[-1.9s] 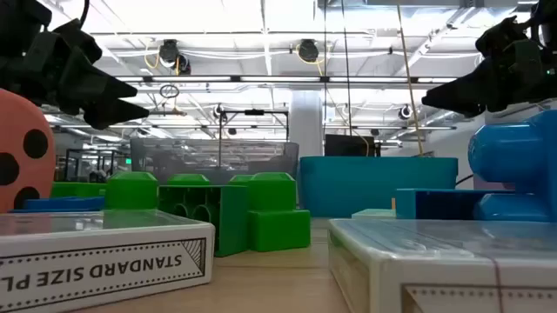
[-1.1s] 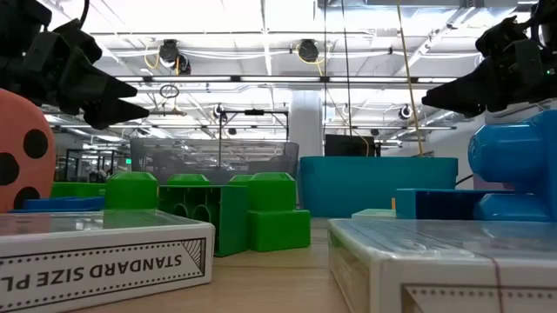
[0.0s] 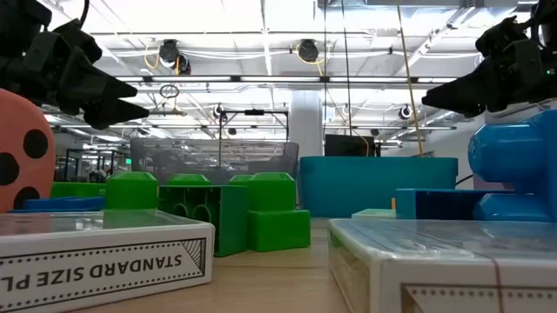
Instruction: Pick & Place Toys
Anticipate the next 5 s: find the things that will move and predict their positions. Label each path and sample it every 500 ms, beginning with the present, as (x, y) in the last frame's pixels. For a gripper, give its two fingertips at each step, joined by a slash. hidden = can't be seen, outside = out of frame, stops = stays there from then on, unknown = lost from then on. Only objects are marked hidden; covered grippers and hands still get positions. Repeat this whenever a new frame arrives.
robot's right gripper: (427, 102)/(422, 107) (427, 102)/(422, 107) (427, 102)/(422, 107) (426, 100)/(423, 110) (423, 106)/(421, 120) outside/(449, 1) outside outside/(492, 99) outside/(503, 137) outside/(509, 177) outside/(526, 191)

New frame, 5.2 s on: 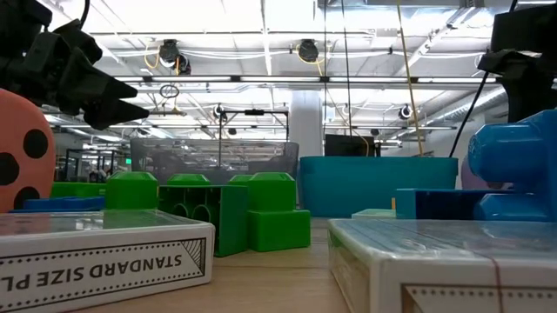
purple foam die: (513, 175) (515, 168) (513, 157) (521, 159) (512, 131) (441, 70) (358, 104) (379, 127) (383, 148) (388, 170) (399, 179)
robot's right gripper: outside/(526, 180) (540, 152)/(512, 141) (537, 135)/(522, 131) (549, 134)/(538, 131) (536, 98)/(533, 98) (436, 26)/(435, 27) (370, 88)/(369, 88) (402, 107)/(402, 107) (404, 124)/(404, 124) (349, 134)/(349, 134) (360, 167)/(360, 167)

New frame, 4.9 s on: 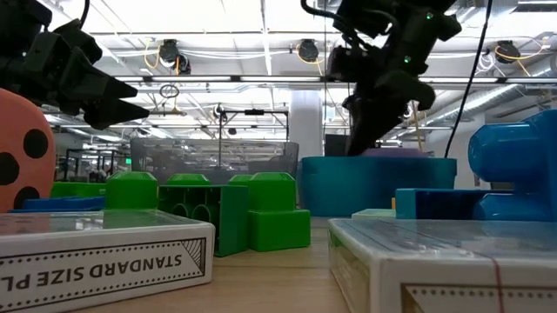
purple foam die: (393, 179) (423, 179) (436, 180) (436, 180) (431, 180) (421, 179) (419, 179) (414, 179) stops
teal plastic bin: (378, 187) (393, 187) (409, 187) (409, 187) (403, 187) (393, 187) (391, 187) (386, 187) stops
robot's left gripper: (150, 113)/(137, 93) (150, 113)/(137, 93) (150, 113)/(137, 93) (150, 113)/(137, 93) (150, 113)/(137, 93) (150, 113)/(137, 93) (150, 113)/(137, 93) (150, 113)/(137, 93) (150, 113)/(137, 93) (154, 89)/(143, 57) (155, 90)/(146, 54)
robot's right gripper: (352, 167)/(352, 167) (383, 169)/(383, 169) (385, 146)/(385, 146) (452, 157)/(452, 157) (443, 175)/(443, 175) (448, 175)/(448, 175) (458, 172)/(458, 172) (473, 158)/(473, 158) (405, 78)/(405, 78) (395, 49)/(395, 49) (425, 58)/(425, 58)

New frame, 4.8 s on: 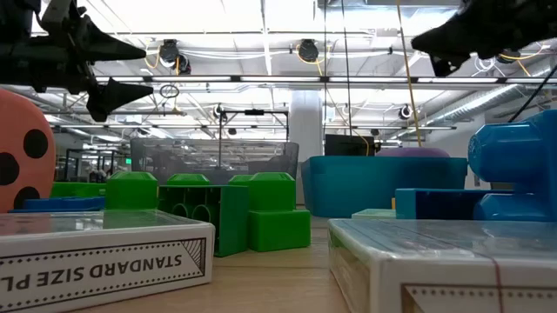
orange foam die: (2, 158) (2, 158) (2, 158) (2, 158) (3, 159) (7, 159) (10, 161) (11, 164) (19, 162) (29, 161) (35, 163)
robot's left gripper: (155, 89)/(146, 54) (152, 71)/(133, 25) (134, 2)/outside outside outside outside outside outside outside (17, 131)/outside (17, 155)/outside
robot's right gripper: (412, 52)/(412, 52) (437, 67)/(437, 67) (438, 70)/(438, 70) (438, 70)/(438, 70) (437, 75)/(437, 75) (438, 78)/(438, 78) (438, 78)/(438, 78) (438, 79)/(438, 79) (438, 84)/(438, 84) stops

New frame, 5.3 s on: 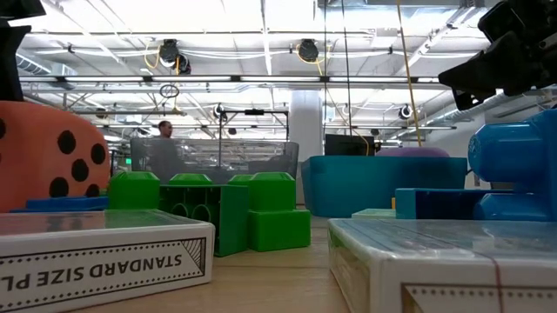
orange foam die: (39, 163) (50, 133) (67, 54) (191, 39) (296, 39) (324, 92) (346, 136) (344, 151) (343, 166) stops
green building block: (135, 210) (149, 210) stops
robot's left gripper: (19, 143)/outside (32, 96)/(13, 101) (66, 19)/(58, 10) outside (285, 10)/(289, 4) (328, 66)/(332, 65) (333, 119)/(337, 122) (332, 130)/(336, 133) (328, 131)/(343, 143) (332, 100)/(351, 106) (289, 30)/(303, 14)

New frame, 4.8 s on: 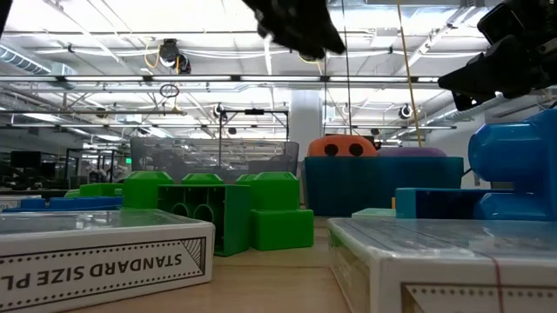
orange foam die: (342, 167) (342, 167) (342, 167) (342, 168) (342, 168) (342, 170) (343, 175) stops
robot's left gripper: (322, 54)/(340, 49) (239, 32)/(243, 1) (93, 82)/(82, 72) outside outside outside outside outside outside outside outside

